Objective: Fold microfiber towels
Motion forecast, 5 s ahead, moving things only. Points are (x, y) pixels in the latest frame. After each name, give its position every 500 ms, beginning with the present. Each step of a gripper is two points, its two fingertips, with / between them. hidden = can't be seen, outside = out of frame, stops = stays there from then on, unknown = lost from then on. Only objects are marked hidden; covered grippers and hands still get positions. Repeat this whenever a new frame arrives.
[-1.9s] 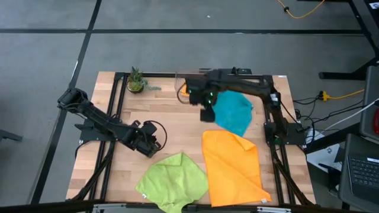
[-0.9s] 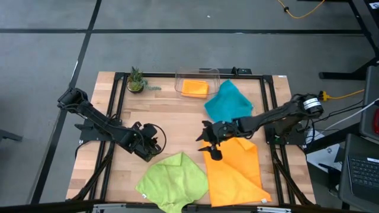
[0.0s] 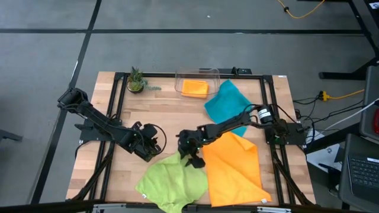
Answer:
green microfiber towel: (173, 180) (171, 159) (171, 158) (171, 158) (171, 158) (171, 158) (171, 158) (171, 157) (171, 157) (166, 153) (159, 149)
robot's left gripper: (154, 134)/(158, 138) (155, 134)/(158, 138) (160, 142)/(162, 146) (167, 136)/(170, 140) (156, 122)/(159, 126) (163, 134)/(166, 138) (158, 120)/(161, 124) (161, 126)/(163, 130) (165, 132)/(167, 137) (154, 128)/(157, 132) (128, 137)/(132, 139)
robot's right gripper: (185, 167)/(181, 160) (177, 138)/(175, 131) (189, 137)/(187, 130) (203, 146)/(201, 138) (208, 154)/(205, 146) (208, 154)/(205, 145) (207, 154)/(205, 145) (211, 153)/(208, 144) (209, 150)/(207, 142) (219, 143)/(218, 134) (221, 141)/(222, 132)

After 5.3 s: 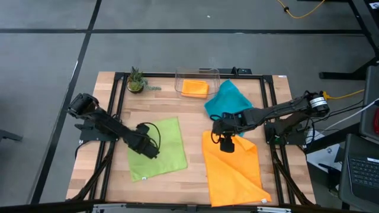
green microfiber towel: (156, 148) (156, 148) (164, 147) stops
robot's left gripper: (135, 137)/(140, 140) (155, 141)/(159, 144) (171, 140)/(174, 143) (172, 124)/(175, 128) (182, 128)/(185, 132) (181, 133)/(184, 137) (180, 139)/(182, 144) (165, 158)/(167, 163) (146, 181)/(147, 186) (149, 179)/(150, 184) (152, 169)/(152, 175)
robot's right gripper: (218, 141)/(219, 132) (207, 141)/(208, 132) (212, 141)/(212, 132) (213, 141)/(212, 132) (208, 141)/(207, 132) (205, 141)/(203, 132) (198, 143)/(197, 134) (194, 163)/(191, 155) (190, 171)/(186, 162) stops

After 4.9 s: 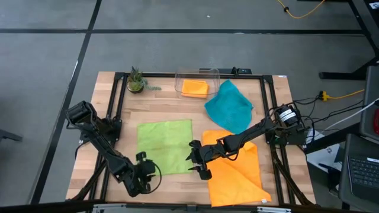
green microfiber towel: (165, 147) (165, 147) (165, 147) (165, 147) (163, 149) (167, 152) (166, 155) (164, 151) (162, 147) stops
robot's left gripper: (154, 170)/(155, 176) (148, 172)/(148, 179) (146, 171)/(146, 180) (143, 169)/(143, 178) (144, 174)/(144, 176) (145, 176)/(145, 176) (146, 182)/(146, 182) (141, 161)/(141, 161) (140, 152)/(140, 152) (136, 145)/(137, 148) (134, 149)/(136, 153)
robot's right gripper: (188, 170)/(186, 161) (188, 170)/(186, 160) (188, 175)/(185, 166) (187, 177)/(185, 168) (188, 173)/(187, 169) (188, 176)/(188, 176) (188, 172)/(188, 172) (182, 146)/(182, 146) (178, 135)/(178, 135) (177, 130)/(177, 125) (185, 141)/(185, 135)

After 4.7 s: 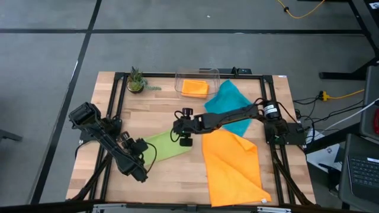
green microfiber towel: (162, 146) (162, 146) (162, 149) (163, 152) (163, 154) (162, 152) (163, 148) (165, 148) (171, 152) (176, 157) (176, 157)
robot's left gripper: (132, 142)/(134, 145) (138, 157)/(140, 162) (142, 165)/(144, 169) (154, 176)/(156, 180) (149, 171)/(150, 175) (148, 171)/(150, 175) (149, 170)/(151, 174) (150, 168)/(151, 172) (148, 170)/(150, 174) (147, 171)/(149, 175) (150, 168)/(151, 172)
robot's right gripper: (178, 130)/(178, 124) (187, 151)/(187, 145) (189, 161)/(189, 154) (185, 159)/(186, 152) (177, 148)/(178, 143) (171, 135)/(171, 129) (158, 140)/(158, 134) (152, 167)/(152, 161) (171, 174)/(170, 168) (181, 179)/(180, 173) (203, 159)/(201, 153)

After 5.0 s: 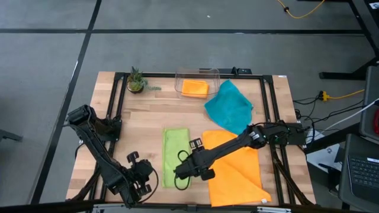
green microfiber towel: (176, 157) (176, 157) (172, 156) (167, 154) stops
robot's left gripper: (150, 168)/(151, 172) (151, 167)/(153, 171) (152, 166)/(154, 170) (152, 167)/(154, 171) (156, 173)/(158, 177) (165, 176)/(165, 183) (162, 178)/(162, 185) (165, 176)/(165, 184) (164, 177)/(164, 184) (164, 178)/(164, 185) (164, 182)/(164, 189)
robot's right gripper: (203, 159)/(201, 153) (193, 154)/(191, 148) (181, 158)/(181, 152) (171, 152)/(169, 148) (178, 160)/(176, 156) (186, 176)/(184, 171) (186, 181)/(182, 172) stops

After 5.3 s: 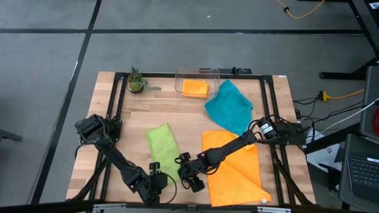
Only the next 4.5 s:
green microfiber towel: (165, 154) (163, 154) (163, 154) (162, 154) (163, 156) (171, 166) (168, 162) (167, 160) stops
robot's left gripper: (165, 181)/(165, 188) (164, 181)/(164, 188) (160, 179)/(160, 186) (161, 180)/(160, 184) (161, 182)/(161, 182) (166, 194)/(166, 194) (161, 181)/(161, 181) (158, 167)/(158, 167) (158, 162)/(158, 163) (154, 152)/(154, 157)
robot's right gripper: (184, 182)/(180, 172) (184, 182)/(180, 171) (183, 179)/(180, 169) (183, 177)/(182, 171) (183, 175)/(183, 175) (187, 186)/(187, 186) (178, 171)/(178, 171) (175, 156)/(175, 156) (174, 153)/(174, 150) (174, 150)/(174, 143)

